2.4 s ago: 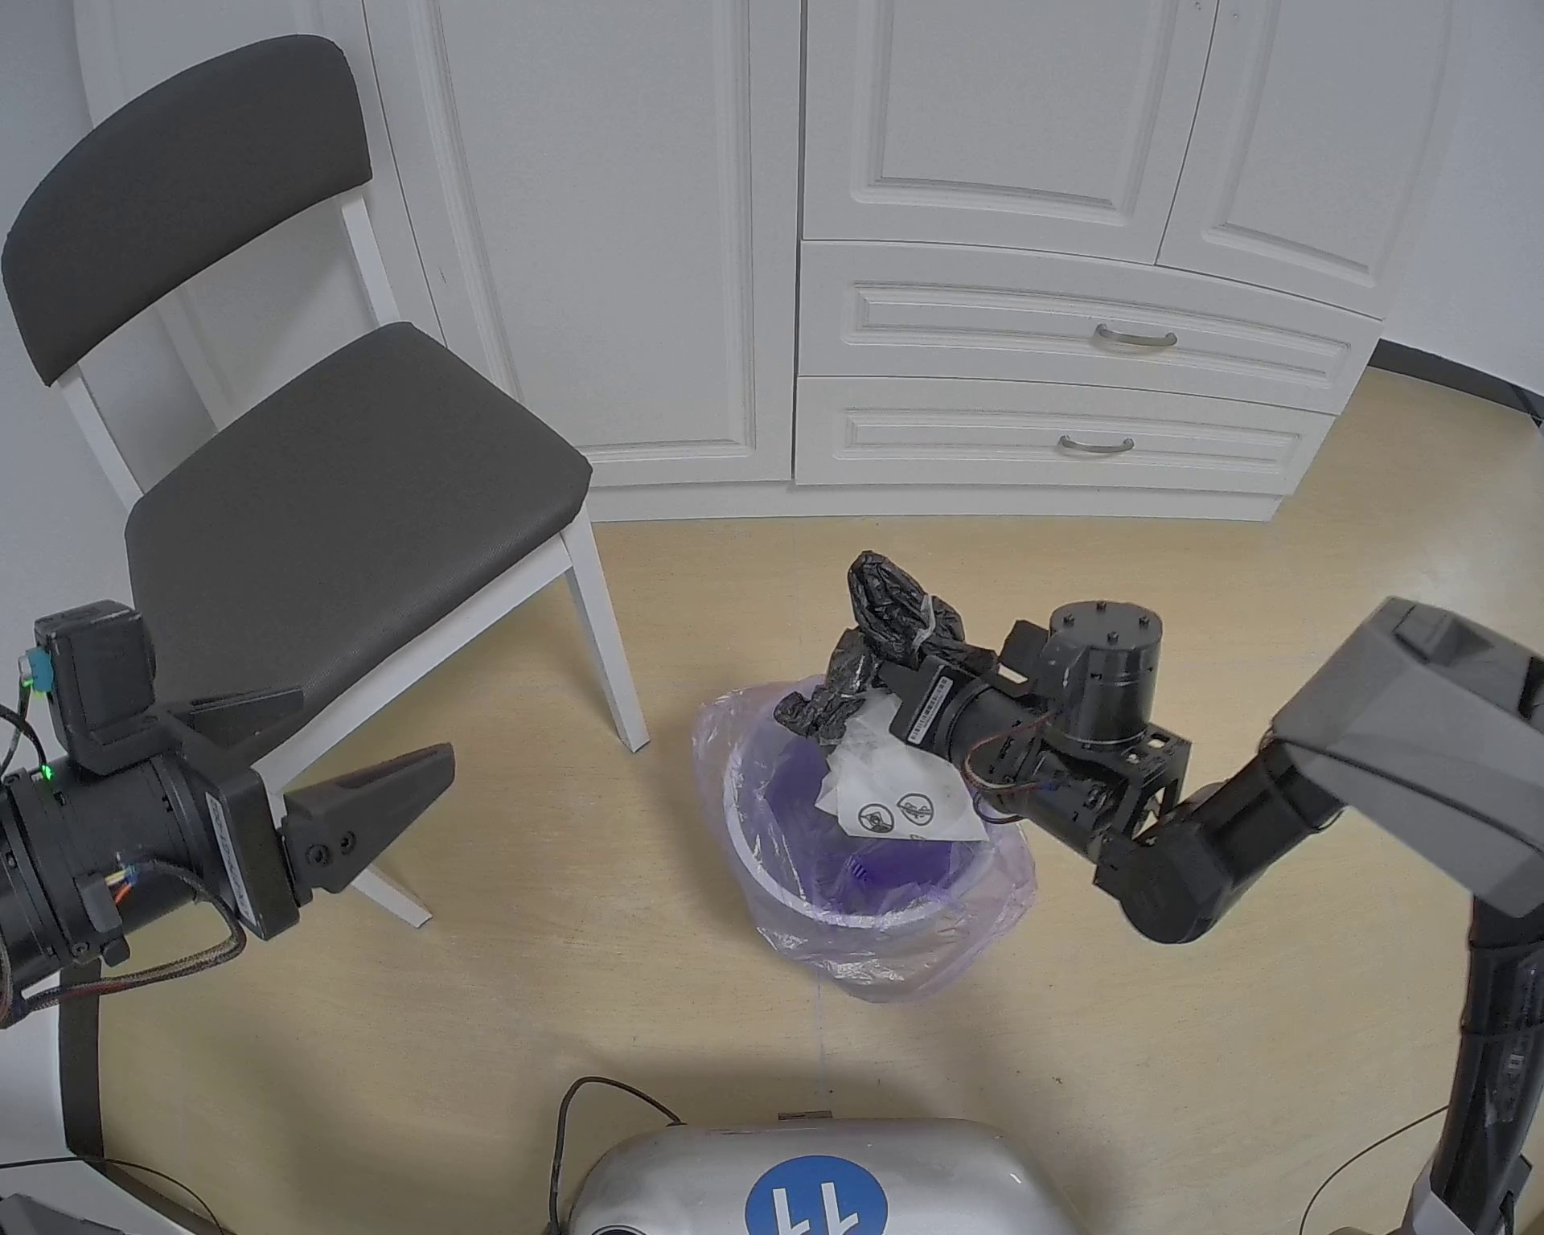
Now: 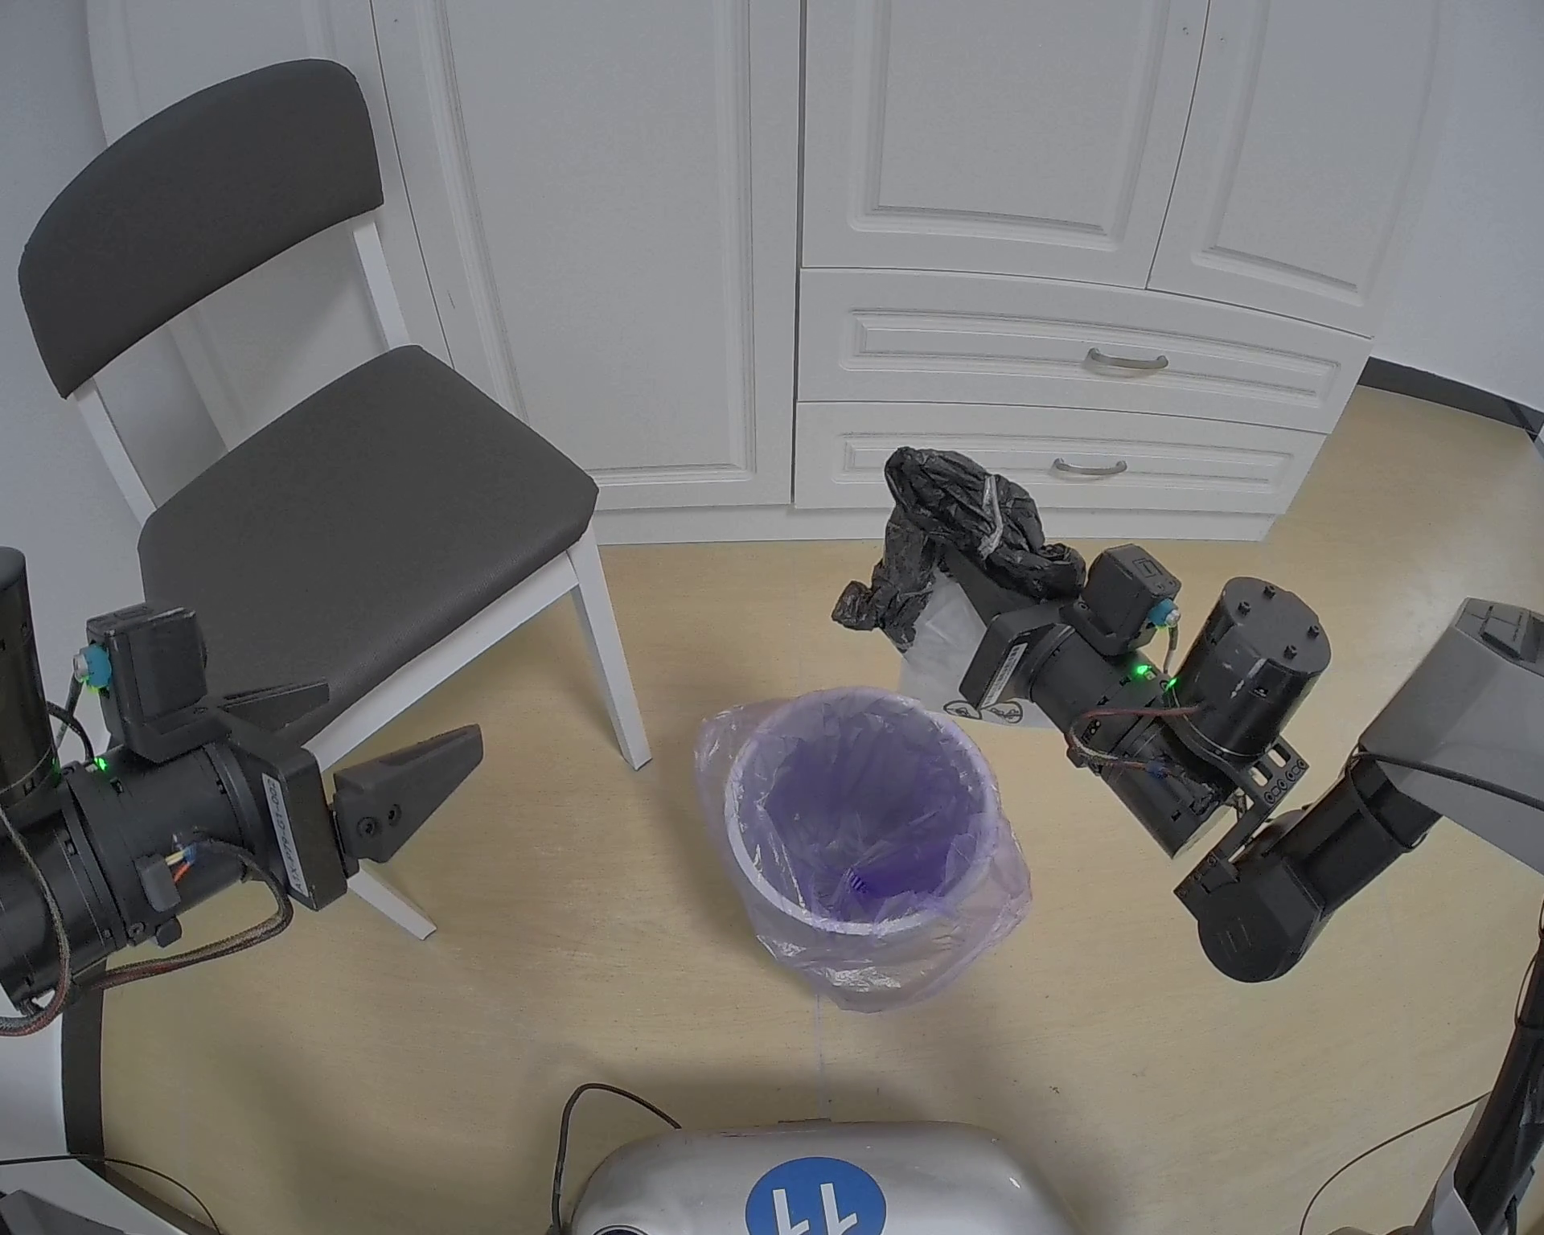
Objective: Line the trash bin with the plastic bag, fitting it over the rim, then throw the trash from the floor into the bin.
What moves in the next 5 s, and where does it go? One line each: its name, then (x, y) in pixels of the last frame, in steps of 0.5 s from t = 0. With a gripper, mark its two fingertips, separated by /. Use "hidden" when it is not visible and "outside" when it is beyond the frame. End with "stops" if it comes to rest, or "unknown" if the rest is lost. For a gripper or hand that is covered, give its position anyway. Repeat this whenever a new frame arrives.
crumpled black plastic bag: (950, 538) (917, 586) (871, 656) (852, 692) (864, 728) (868, 730) (873, 731) (870, 753) (851, 789) stops
white printed wrapper: (970, 656) (936, 687) (888, 748) (873, 789) (881, 818) (893, 817) (905, 815) (907, 830) (889, 854) stops
robot's left gripper: (329, 700)/(476, 747) (333, 703)/(480, 751) (341, 711)/(488, 760) (344, 714)/(491, 764) (353, 723)/(502, 775) (355, 725)/(504, 777) (353, 722)/(501, 773) (350, 720)/(499, 770) (350, 719)/(498, 769) (437, 775)/(587, 827) (574, 781)/(709, 813)
robot's right gripper: (953, 548)/(962, 546) (921, 592)/(930, 590) (872, 666)/(880, 665) (859, 708)/(865, 709) (867, 744)/(873, 744) (827, 745)/(906, 753) (833, 738)/(917, 745) (826, 795)/(919, 772) (824, 798)/(918, 773) (901, 760)/(1000, 722) (1014, 695)/(1110, 663)

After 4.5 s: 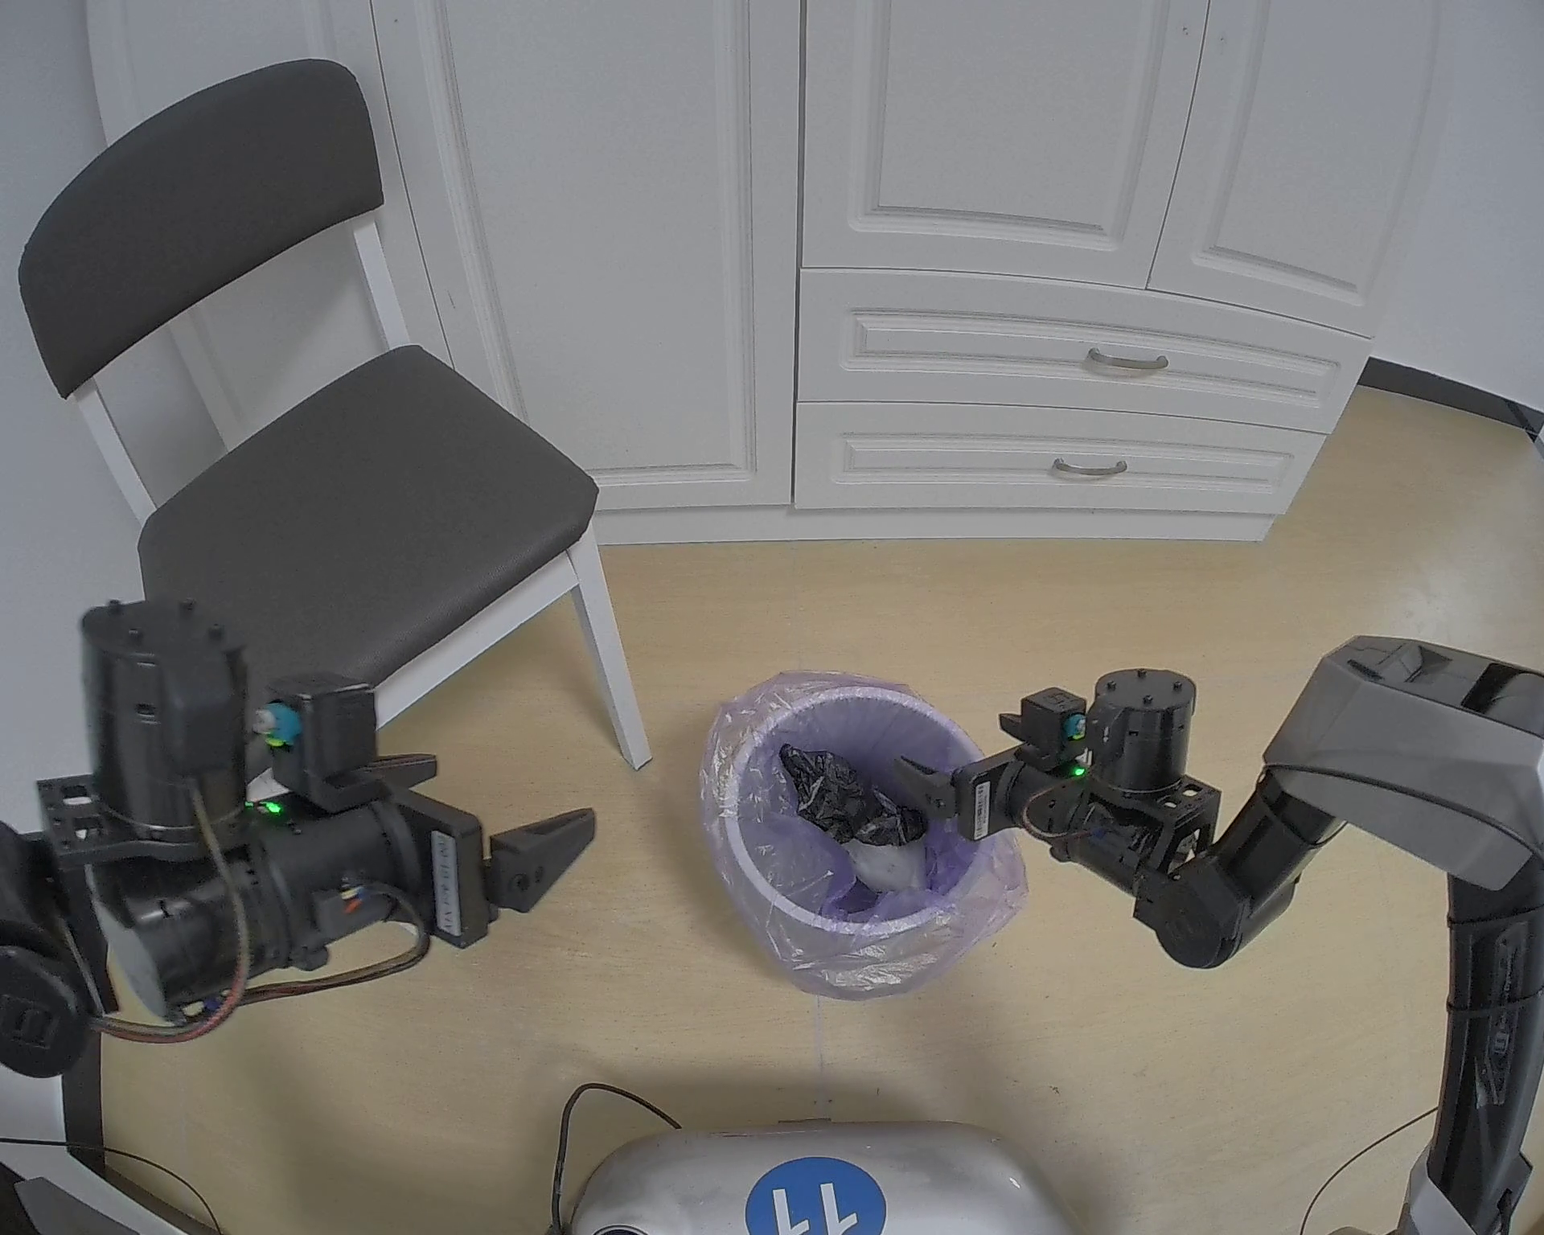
robot's left gripper: (437, 775)/(587, 827) (574, 781)/(709, 813) (618, 772)/(734, 793) (588, 786)/(690, 796) (558, 821)/(660, 832) (464, 794)/(592, 811) (279, 705)/(423, 715) (92, 644)/(220, 648) outside/(53, 641) outside outside
robot's right gripper: (901, 760)/(1000, 722) (1014, 695)/(1110, 663) (1068, 669)/(1163, 639) (1077, 670)/(1170, 642) (1074, 686)/(1166, 657) (1131, 731)/(1225, 698) (1278, 696)/(1369, 678) (1406, 699)/(1484, 673) outside outside outside

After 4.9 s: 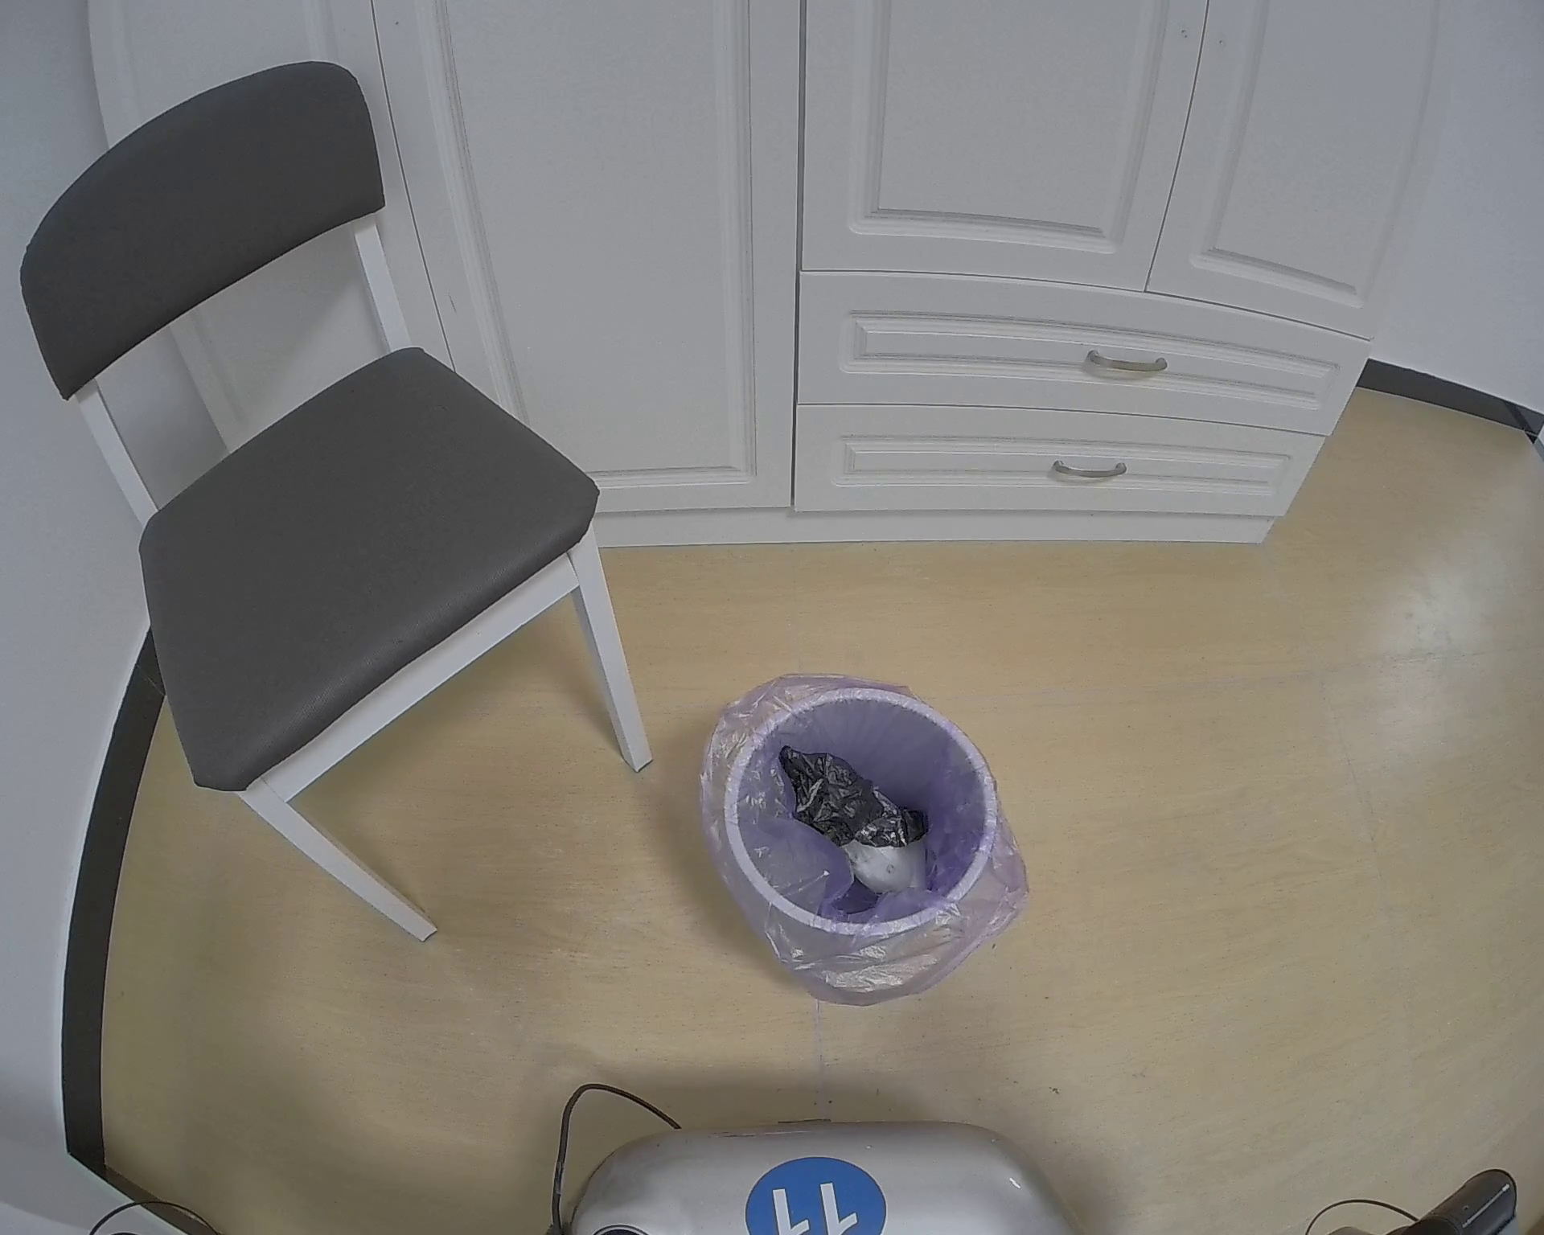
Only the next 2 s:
robot's left gripper: outside outside outside/(85, 1025) (57, 1033)/(164, 1082) (64, 1037)/(174, 1091)
robot's right gripper: outside outside outside (1460, 1027)/(1536, 978) (1433, 1056)/(1521, 989)

